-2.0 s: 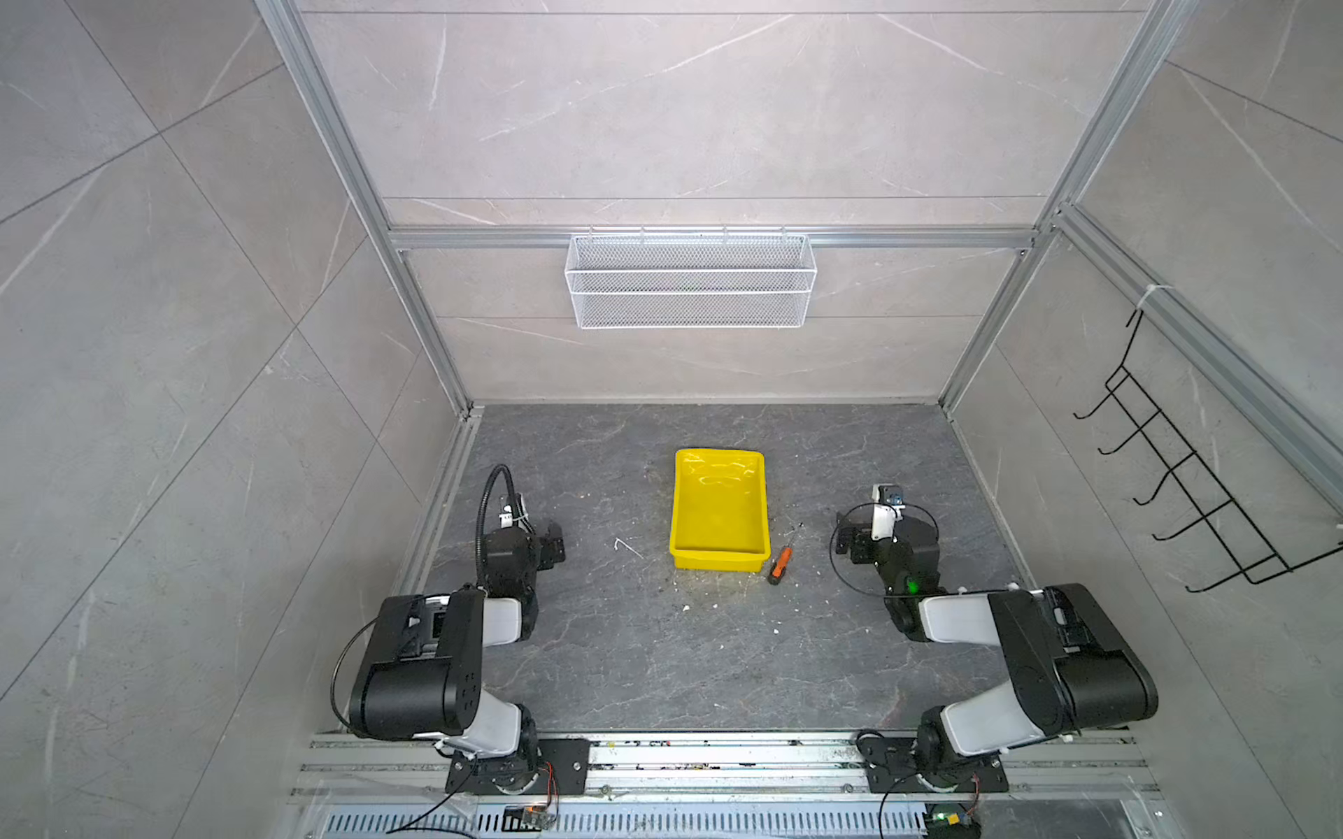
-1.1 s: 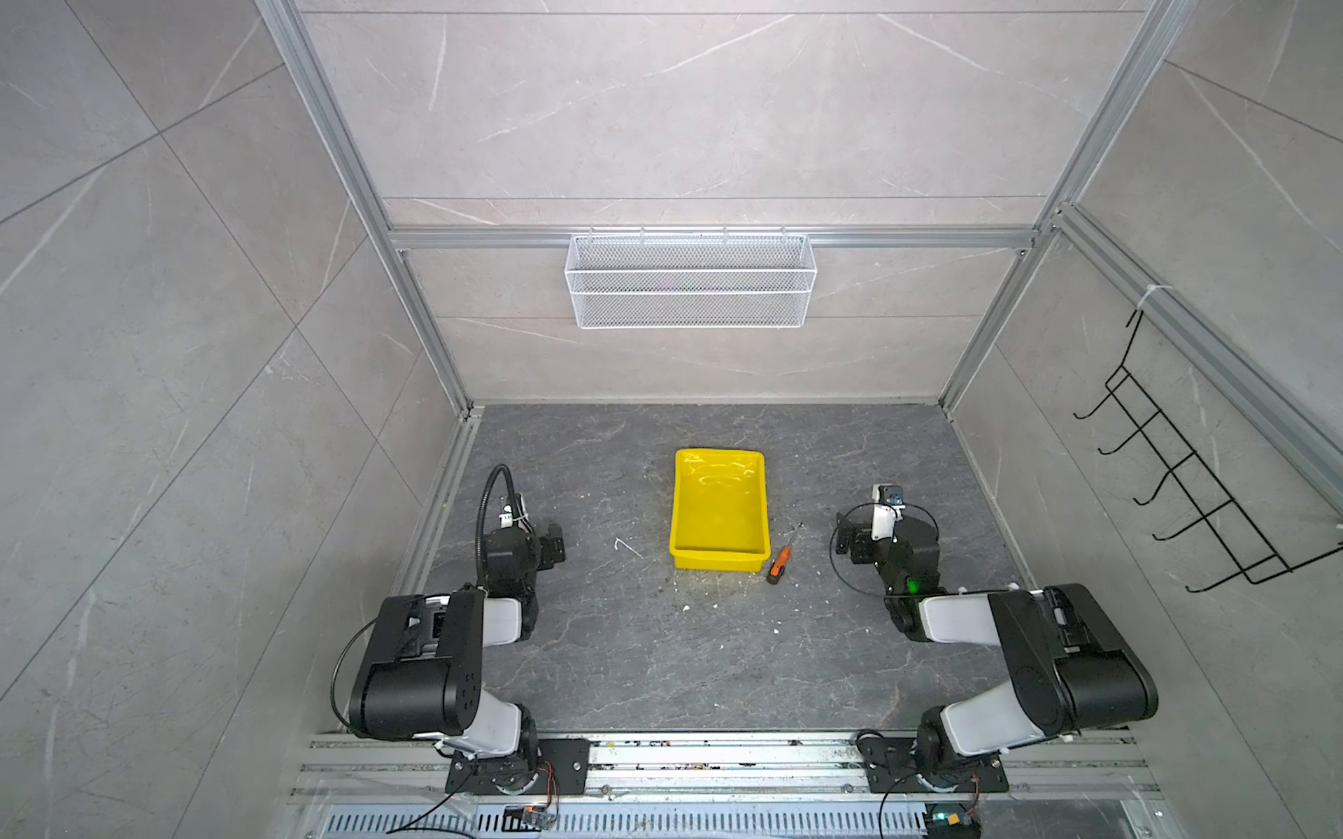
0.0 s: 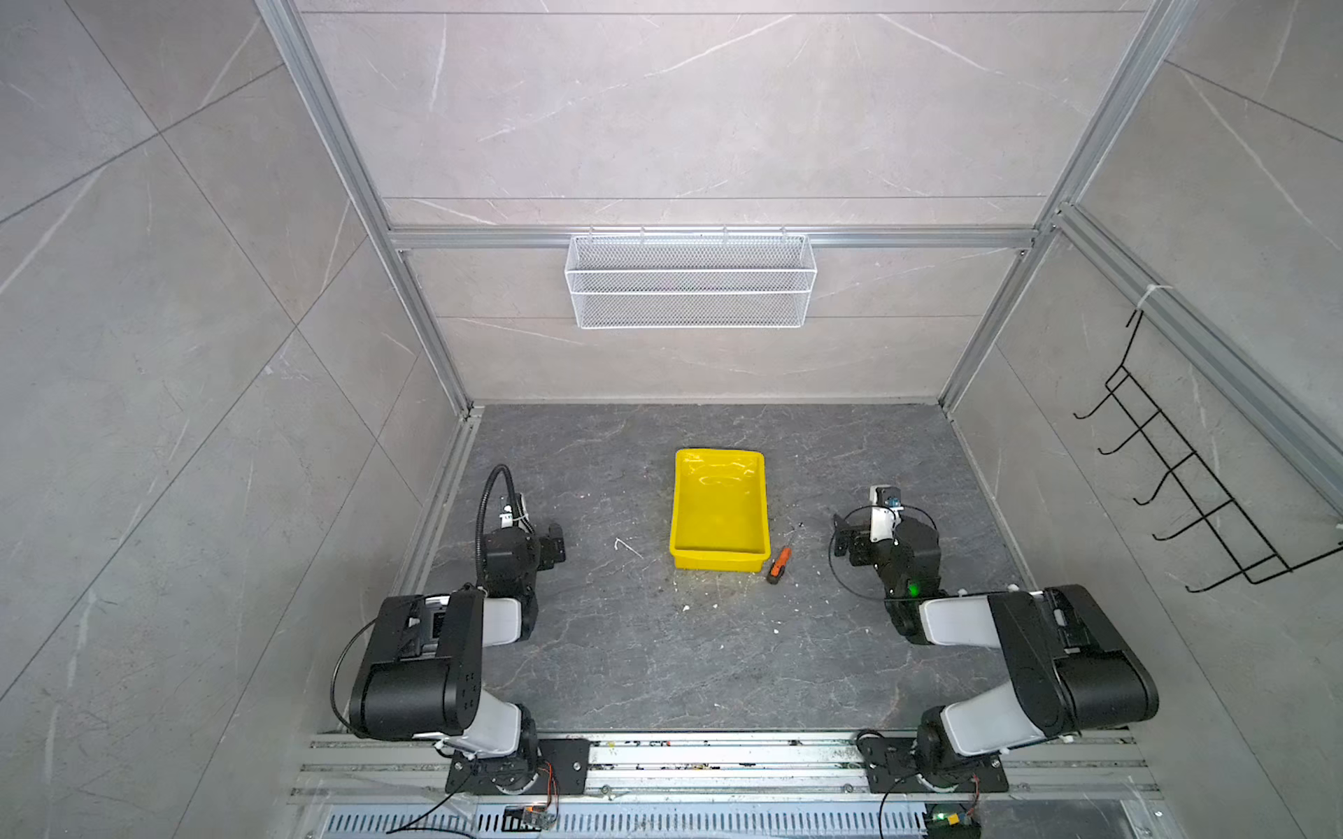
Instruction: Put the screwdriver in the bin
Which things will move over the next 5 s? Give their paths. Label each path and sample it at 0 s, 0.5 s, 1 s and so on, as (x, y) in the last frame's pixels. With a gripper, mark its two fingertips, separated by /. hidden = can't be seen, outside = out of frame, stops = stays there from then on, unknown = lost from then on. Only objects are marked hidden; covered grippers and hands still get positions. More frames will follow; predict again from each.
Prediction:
left gripper: (504, 526)/(556, 526) (491, 485)/(546, 483) (506, 505)/(556, 497) (522, 521)/(567, 508) (537, 538)/(579, 524) (548, 562)/(592, 549) (582, 570)/(626, 568) (568, 574)/(623, 573) (547, 582)/(612, 573) stops
right gripper: (837, 518)/(890, 518) (862, 489)/(917, 493) (900, 476)/(948, 489) (895, 516)/(940, 526) (886, 547)/(926, 551) (869, 558)/(904, 550) (854, 571)/(888, 563) (826, 579)/(856, 562) (795, 555)/(821, 533) (790, 552)/(811, 531) (776, 555)/(798, 552)

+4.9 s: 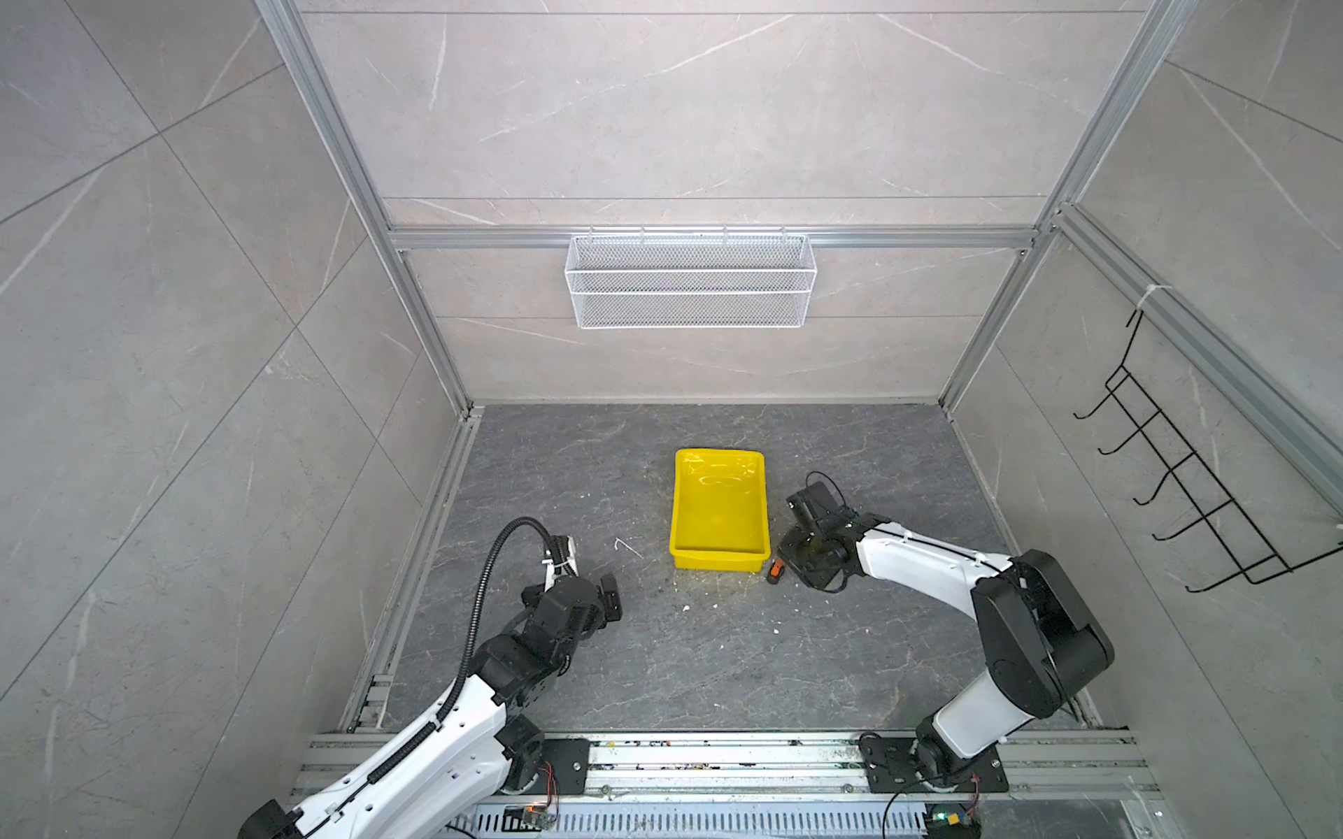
orange-handled screwdriver: (785, 556) (782, 556) (792, 571) (817, 585) (816, 568) (760, 524) (699, 499) (696, 505) stops
right gripper: (776, 554)/(799, 550) (773, 558)/(792, 560) (784, 573)/(799, 578) (808, 587)/(823, 591) (808, 573)/(823, 575) (752, 530)/(766, 532) (690, 505)/(705, 508) (683, 510)/(705, 513) (673, 512)/(711, 517) (746, 513)/(789, 519) (814, 521)/(865, 524)

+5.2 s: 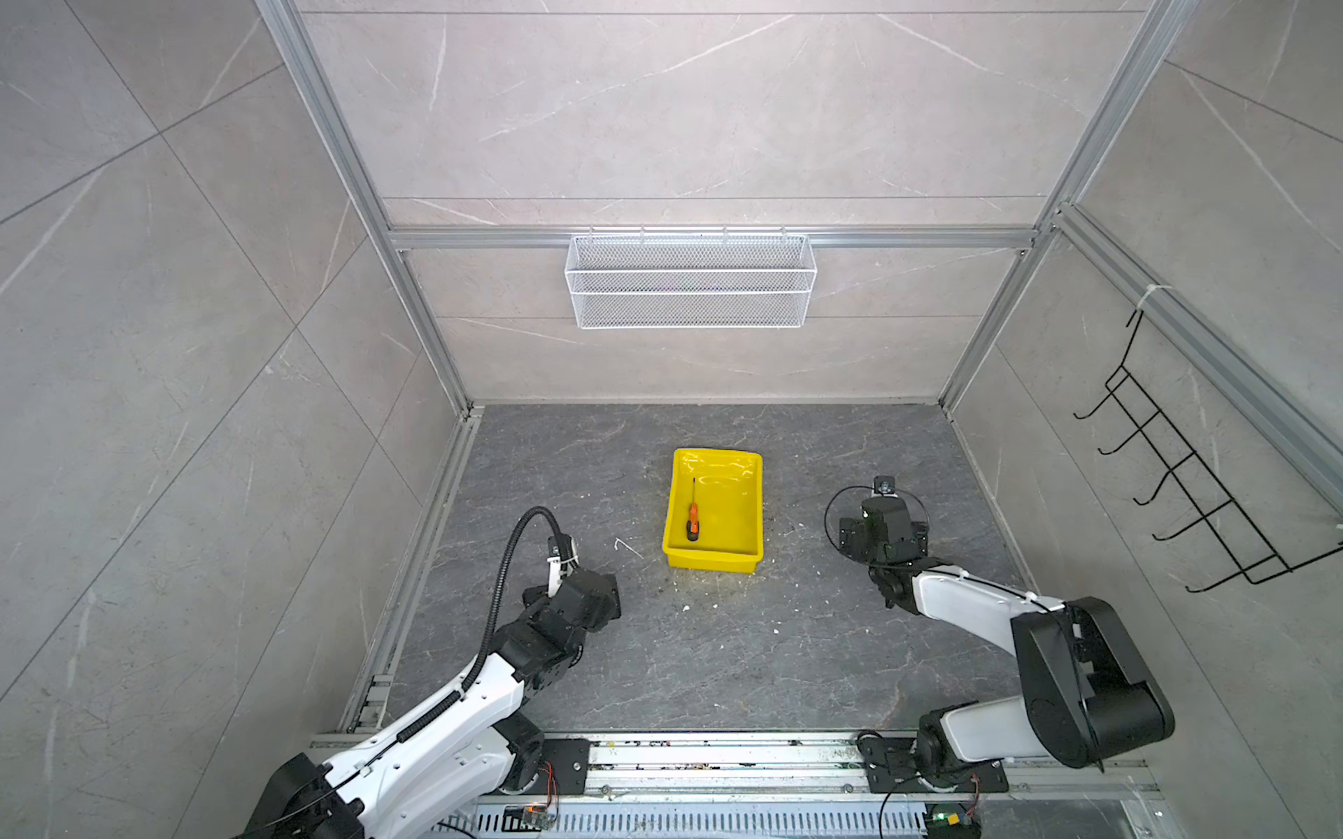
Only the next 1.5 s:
left gripper: (544, 583)/(611, 575) (535, 563)/(599, 562) (526, 543)/(588, 550) (495, 537)/(557, 541)

